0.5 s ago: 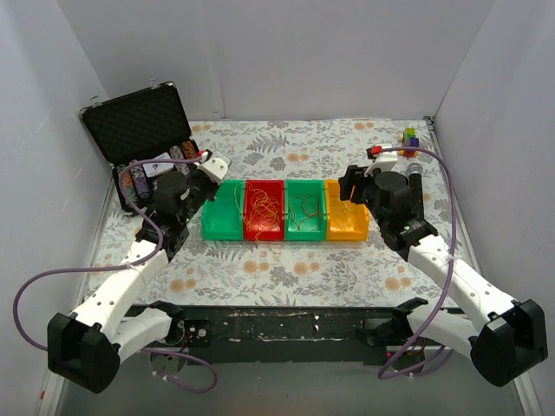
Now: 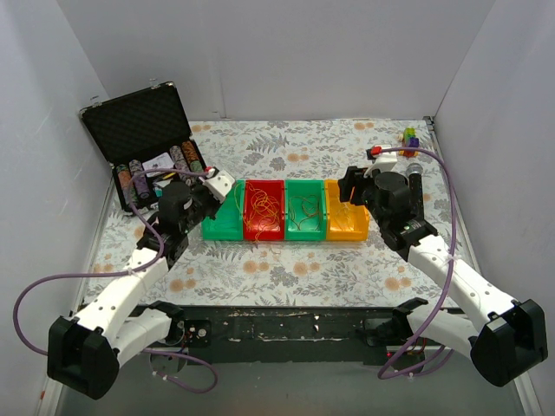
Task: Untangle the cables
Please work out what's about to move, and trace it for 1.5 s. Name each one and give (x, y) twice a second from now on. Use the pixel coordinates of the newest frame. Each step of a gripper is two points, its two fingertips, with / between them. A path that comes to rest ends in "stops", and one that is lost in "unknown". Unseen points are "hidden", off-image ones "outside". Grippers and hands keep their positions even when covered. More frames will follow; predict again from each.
robot's left gripper: (224, 187)/(225, 188) (227, 196)/(228, 197) (218, 181)/(239, 200) (182, 139)/(208, 144)

